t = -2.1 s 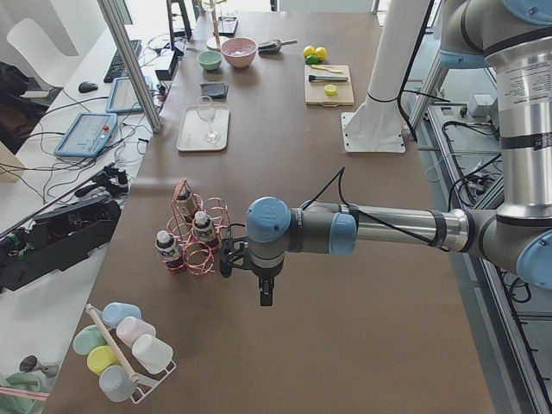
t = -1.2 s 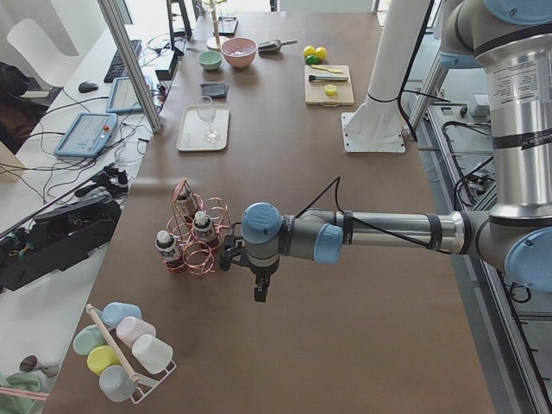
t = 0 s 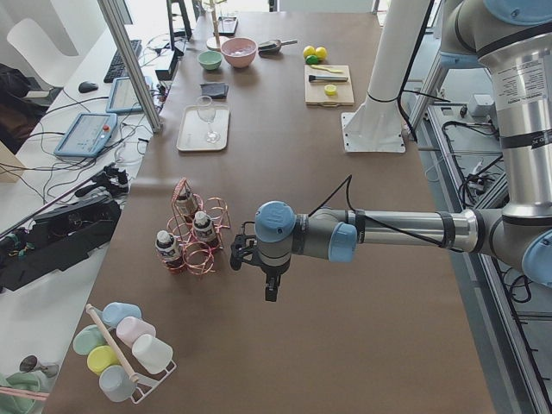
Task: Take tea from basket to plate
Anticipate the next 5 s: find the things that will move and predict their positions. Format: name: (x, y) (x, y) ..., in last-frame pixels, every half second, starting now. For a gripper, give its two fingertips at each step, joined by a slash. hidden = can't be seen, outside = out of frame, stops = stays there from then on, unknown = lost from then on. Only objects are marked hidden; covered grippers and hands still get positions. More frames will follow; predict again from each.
robot's left gripper: (272, 295)/(277, 265) (275, 294)/(273, 263) (263, 280)/(246, 254) (236, 254)/(211, 236) (199, 222)/(172, 209) (195, 199)/(166, 189) (186, 200)/(156, 194) (183, 204)/(152, 200) (188, 200)/(159, 197) (193, 201)/(167, 199) (181, 200)/(175, 200)

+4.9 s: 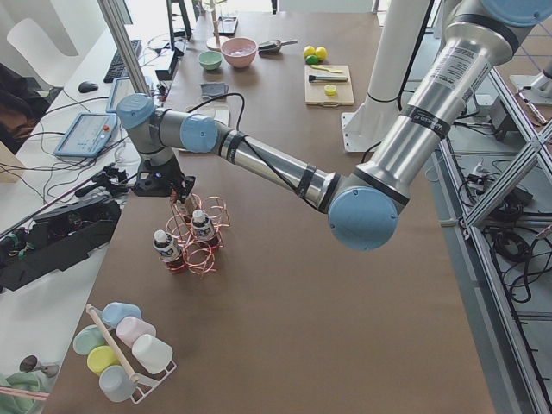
copper wire basket: (197, 229) (199, 222) (223, 184) (248, 143) (273, 104) (282, 104) (291, 105) (299, 105) (298, 108) stops
tea bottle with white cap: (185, 205) (184, 198) (209, 162) (235, 125) (261, 88) (271, 90) (281, 92) (291, 93) (289, 96) stops
tea bottle with white cap: (169, 251) (176, 244) (203, 203) (231, 161) (259, 119) (268, 120) (277, 120) (284, 121) (282, 124) stops
tea bottle with white cap: (204, 230) (209, 217) (233, 180) (258, 140) (283, 101) (292, 102) (301, 104) (309, 106) (307, 109) (305, 113) (306, 114)
robot's left gripper: (184, 202)/(176, 201) (182, 186)/(175, 186) (211, 147)/(204, 147) (244, 112)/(238, 113) (274, 70)/(269, 71) (298, 61)/(293, 61) (300, 65)/(295, 65) (301, 75)/(296, 75) (300, 81)/(295, 82) stops
robot's right gripper: (275, 14)/(274, 6) (275, 14)/(274, 6) (275, 14)/(274, 6) (275, 14)/(274, 6) (275, 14)/(274, 6) (276, 14)/(275, 6) (276, 15)/(275, 7) (275, 17)/(272, 9) (273, 20)/(267, 13) (271, 15)/(261, 12) (261, 15)/(248, 13)

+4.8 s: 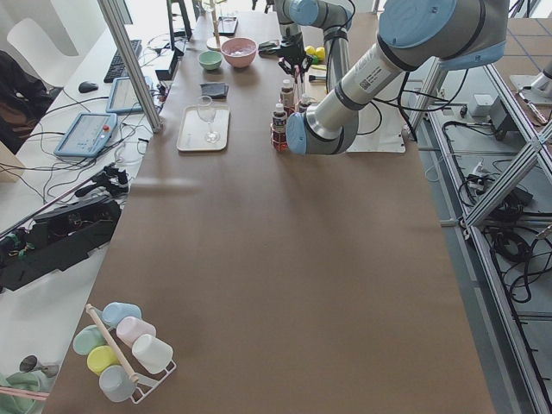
robot's right gripper: (266, 14)/(254, 11) (259, 21)/(246, 19) (267, 50)/(254, 49) (284, 58)/(267, 58) (293, 69)/(275, 67) (301, 77)/(283, 74) (303, 80)/(285, 77) (303, 84)/(285, 80) (300, 85)/(285, 81) stops

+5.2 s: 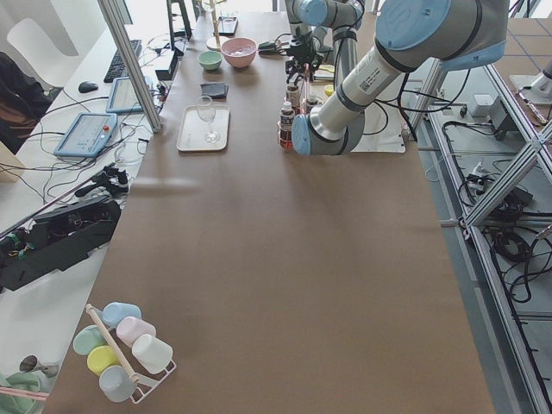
copper wire basket: (303, 111) (303, 111) (303, 111) (303, 111) (304, 112) (297, 117) (282, 127) (253, 160) (217, 206) (204, 223) (191, 240)
tea bottle with white cap: (293, 97) (292, 89) (291, 80) (279, 65) (262, 61) (242, 64) (221, 71) (210, 76) (205, 81) (208, 87) (210, 93)
tea bottle with white cap: (287, 126) (287, 126) (287, 126) (287, 126) (288, 126) (280, 130) (262, 139) (229, 172) (186, 219) (175, 241) (163, 262)
tea bottle with white cap: (312, 114) (312, 114) (312, 114) (312, 114) (314, 114) (307, 118) (291, 126) (261, 159) (224, 206) (212, 221) (200, 236)
robot's left gripper: (312, 82)/(307, 82) (313, 82)/(308, 82) (313, 82)/(308, 82) (313, 82)/(308, 82) (312, 82)/(307, 83) (307, 82)/(302, 83) (289, 91)/(284, 91) (243, 124)/(238, 124) (207, 180)/(202, 180) (185, 207)/(180, 207) (169, 219)/(163, 220)
robot's right gripper: (295, 85)/(288, 84) (293, 77)/(287, 76) (292, 62)/(286, 61) (279, 43)/(272, 41) (261, 42)/(255, 40) (241, 49)/(235, 45) (217, 54)/(212, 51) (202, 56)/(199, 53) (199, 58)/(196, 55) (204, 67)/(201, 64) (207, 75)/(205, 72)

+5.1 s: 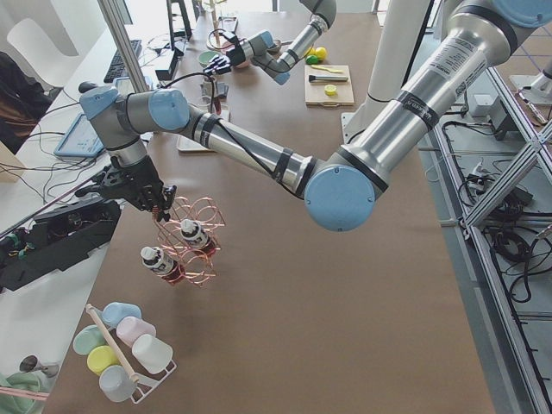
copper wire basket: (190, 241) (184, 254) (178, 267) stops
tea bottle with white cap: (162, 265) (155, 278) (148, 291) stops
tea bottle with white cap: (198, 238) (192, 252) (186, 266) stops
robot's left gripper: (168, 220)/(162, 221) (162, 226)/(155, 226) (159, 235)/(152, 236) (168, 232)/(141, 235) (168, 220)/(137, 222) (216, 218)/(187, 211) (267, 267)/(242, 249) (299, 325)/(278, 298) (300, 330)/(281, 301) (294, 318)/(283, 286) (291, 311)/(287, 279)
robot's right gripper: (207, 76)/(205, 73) (208, 78)/(205, 76) (212, 81)/(206, 74) (215, 78)/(207, 71) (228, 75)/(218, 68) (242, 72)/(231, 66) (254, 62)/(244, 57) (264, 47)/(259, 41) (279, 27)/(278, 21) (285, 12)/(286, 5) (287, 12)/(288, 4)

